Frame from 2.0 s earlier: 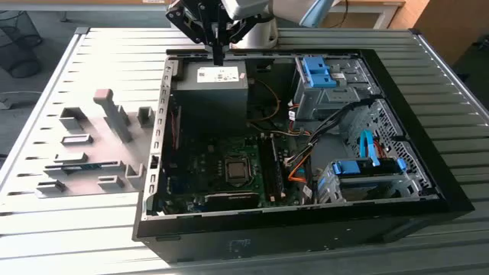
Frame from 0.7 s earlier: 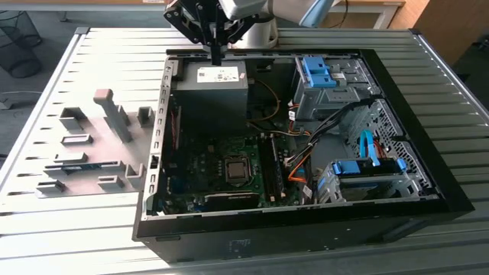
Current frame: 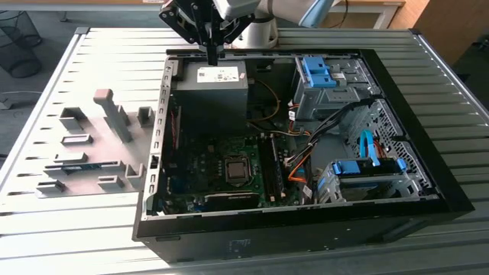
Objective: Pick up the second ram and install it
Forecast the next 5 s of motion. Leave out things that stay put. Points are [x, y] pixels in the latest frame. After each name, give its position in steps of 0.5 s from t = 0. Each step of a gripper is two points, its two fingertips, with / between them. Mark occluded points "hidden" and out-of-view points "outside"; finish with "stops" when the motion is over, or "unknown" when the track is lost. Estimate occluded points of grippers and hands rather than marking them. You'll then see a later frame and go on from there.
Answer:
gripper: [212, 68]/[211, 68] [210, 68]/[210, 68] [205, 69]/[204, 69] [201, 69]/[200, 69] [199, 69]/[199, 69] [199, 69]/[199, 69] [199, 69]/[199, 69] [196, 69]/[196, 69] [194, 69]/[194, 69] [191, 69]/[190, 69] [187, 70]/[186, 70]

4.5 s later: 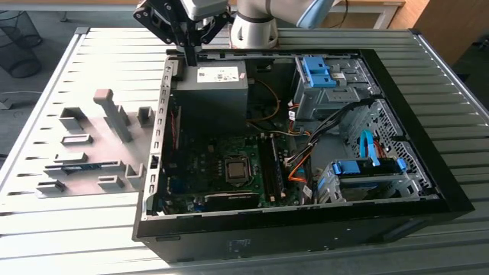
gripper: [191, 69]/[190, 69] [187, 70]/[186, 70] [183, 70]/[183, 70] [180, 70]/[180, 70] [177, 70]/[177, 70] [173, 71]/[172, 71] [168, 71]/[168, 71] [165, 71]/[165, 71] [162, 71]/[162, 71] [159, 72]/[158, 72] [156, 72]/[155, 72]

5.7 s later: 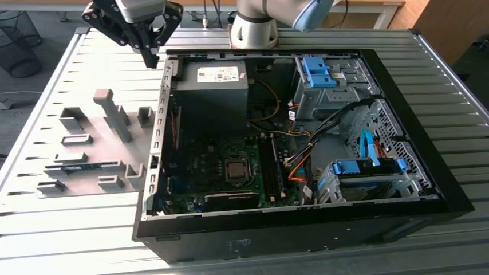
gripper: [150, 72]/[149, 72] [145, 76]/[145, 76] [135, 77]/[135, 77] [120, 78]/[120, 78] [109, 78]/[109, 78] [106, 79]/[106, 79] [97, 80]/[97, 80] [91, 85]/[90, 85] [79, 87]/[78, 87] [63, 87]/[63, 87] [48, 90]/[48, 90]

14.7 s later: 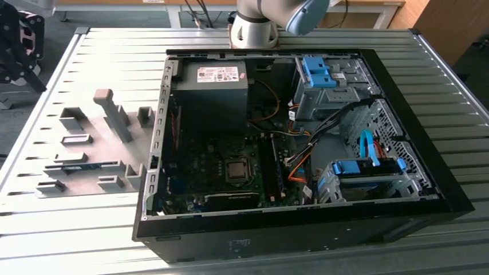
gripper: [35, 101]/[34, 101] [36, 103]/[35, 103] [34, 105]/[33, 105] [31, 107]/[31, 107] [32, 109]/[32, 109] [32, 111]/[32, 111] [31, 110]/[28, 115] [34, 108]/[26, 121] [34, 110]/[23, 126] [36, 114]/[26, 131] [39, 120]/[29, 136]

